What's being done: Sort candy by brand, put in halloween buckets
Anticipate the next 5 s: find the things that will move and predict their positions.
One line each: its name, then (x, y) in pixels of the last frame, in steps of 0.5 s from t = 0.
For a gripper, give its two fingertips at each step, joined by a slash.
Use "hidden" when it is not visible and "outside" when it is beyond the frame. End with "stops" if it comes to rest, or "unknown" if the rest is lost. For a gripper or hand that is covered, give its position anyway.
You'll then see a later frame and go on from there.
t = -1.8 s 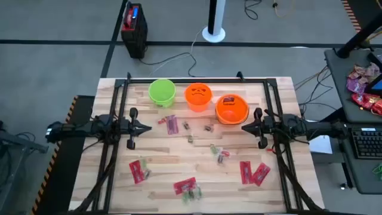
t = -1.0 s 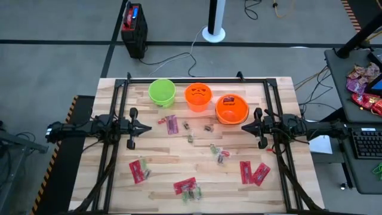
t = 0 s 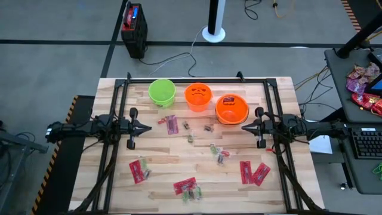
robot's left gripper: (152, 129)/(152, 129) (152, 129)/(152, 129) (150, 125)/(150, 125) (147, 117)/(147, 117) (168, 124)/(168, 124) (171, 128)/(171, 128) (173, 129)/(173, 129) (169, 126)/(175, 128) (172, 128)/(175, 130) (173, 136)/(173, 136) (165, 97)/(165, 97)
robot's right gripper: (240, 130)/(240, 129) (247, 113)/(247, 112) (246, 98)/(246, 98) (246, 93)/(246, 92) (245, 91)/(246, 91) (245, 90)/(246, 90) (245, 91)/(246, 90) (243, 94)/(243, 94) stops

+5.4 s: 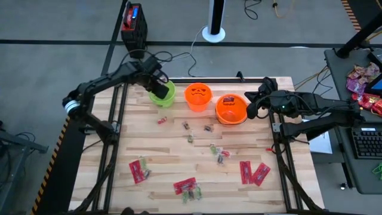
small red candy: (162, 121) (162, 121) (162, 121) (162, 121) hidden (171, 127) (184, 108) (196, 90) hidden (198, 102) (198, 102)
robot's left gripper: (159, 91)/(160, 91) (157, 90)/(161, 93) (162, 123)/(164, 128) (160, 119)/(163, 124) (160, 121)/(162, 125) (163, 129)/(163, 129) (188, 100)/(188, 100) (195, 94)/(196, 96) (187, 93)/(189, 97) (166, 111)/(167, 115) (156, 97)/(157, 101)
robot's right gripper: (244, 94)/(244, 93) (244, 94)/(244, 93) (244, 94)/(244, 93) (244, 94)/(244, 93) (244, 94)/(244, 93) (244, 94)/(244, 93) (244, 94)/(244, 94) (244, 94)/(244, 93) (236, 97)/(236, 96) (204, 114)/(205, 113) (196, 128)/(196, 123)

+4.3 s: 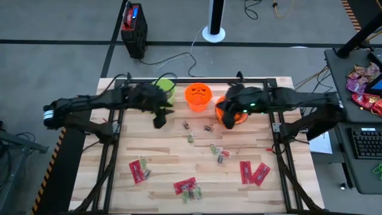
robot's left gripper: (172, 107)/(173, 111) (160, 103)/(161, 107) (151, 97)/(152, 101) (150, 99)/(151, 103) (150, 99)/(152, 103) (150, 115)/(151, 118) (169, 111)/(170, 114) (180, 107)/(181, 110) (180, 117)/(180, 118) (185, 115)/(184, 120) (186, 116)/(186, 122)
robot's right gripper: (215, 106)/(216, 106) (196, 122)/(196, 121) (193, 141)/(192, 133) (191, 144)/(191, 137) (189, 141)/(189, 140) (185, 102)/(186, 102) (194, 92)/(194, 92) (201, 93)/(201, 93) (198, 92)/(198, 92) (200, 89)/(200, 89) (200, 89)/(200, 88)

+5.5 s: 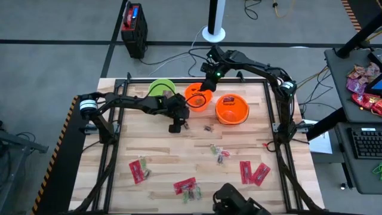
small brown candy: (186, 125) (186, 125) (187, 124) (190, 98) (192, 85) (193, 88) hidden hidden (231, 119) stops
robot's left gripper: (188, 116)/(186, 122) (188, 121)/(186, 127) (185, 125)/(185, 126) (193, 90)/(193, 91) (192, 86)/(192, 88) (192, 88)/(191, 90) (177, 98)/(178, 104) (139, 135)/(144, 139) (131, 158)/(138, 159) (131, 168)/(137, 170) (137, 169)/(138, 169)
robot's right gripper: (200, 89)/(201, 86) (202, 84)/(203, 81) (207, 81)/(209, 76) (204, 93)/(204, 86) (194, 88)/(195, 80) (192, 89)/(192, 88) (210, 95)/(211, 94) (226, 108)/(229, 103) (221, 107)/(225, 103) (215, 105)/(218, 101) (215, 105)/(218, 101)

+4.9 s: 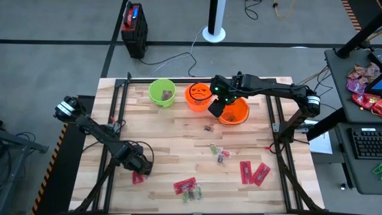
red candy packet: (138, 172) (144, 133) (151, 95) (156, 88) (161, 90) (163, 94) (164, 97) (164, 97) (164, 97) (164, 97) hidden
small green candy: hidden hidden (157, 157) (157, 157) (157, 157) (157, 157) (157, 157) hidden hidden (168, 143) hidden
small brown candy: (147, 174) (160, 172) (172, 170) stops
robot's left gripper: (135, 169)/(137, 170) (145, 152)/(145, 152) (149, 97)/(149, 97) (155, 84)/(155, 84) (156, 82)/(156, 82) (148, 100)/(150, 103) (151, 146)/(152, 151) (151, 152)/(154, 157) (156, 156)/(159, 160) (167, 154)/(167, 154) (184, 98)/(184, 98)

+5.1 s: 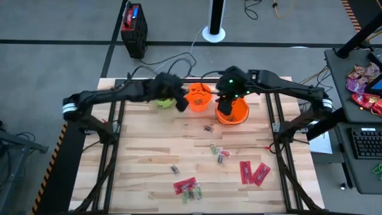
small dark candy: (220, 159) (220, 159) (220, 159) hidden hidden hidden hidden hidden hidden (232, 115) (232, 115)
robot's left gripper: (188, 92)/(189, 92) (197, 90)/(197, 91) (194, 91)/(196, 95) (176, 98)/(177, 103) (160, 114)/(161, 119) (158, 116)/(159, 121) (162, 118)/(163, 123) (180, 129)/(182, 133) (200, 144)/(204, 147) (210, 149)/(214, 154) (210, 150)/(211, 150)
robot's right gripper: (216, 100)/(217, 96) (218, 99)/(220, 94) (218, 105)/(221, 101) (225, 155)/(230, 153) (220, 160)/(225, 159) (219, 161)/(220, 161) (217, 150)/(219, 149) (229, 109)/(232, 107) (233, 105)/(238, 100) (235, 103)/(240, 97) (236, 103)/(241, 97)

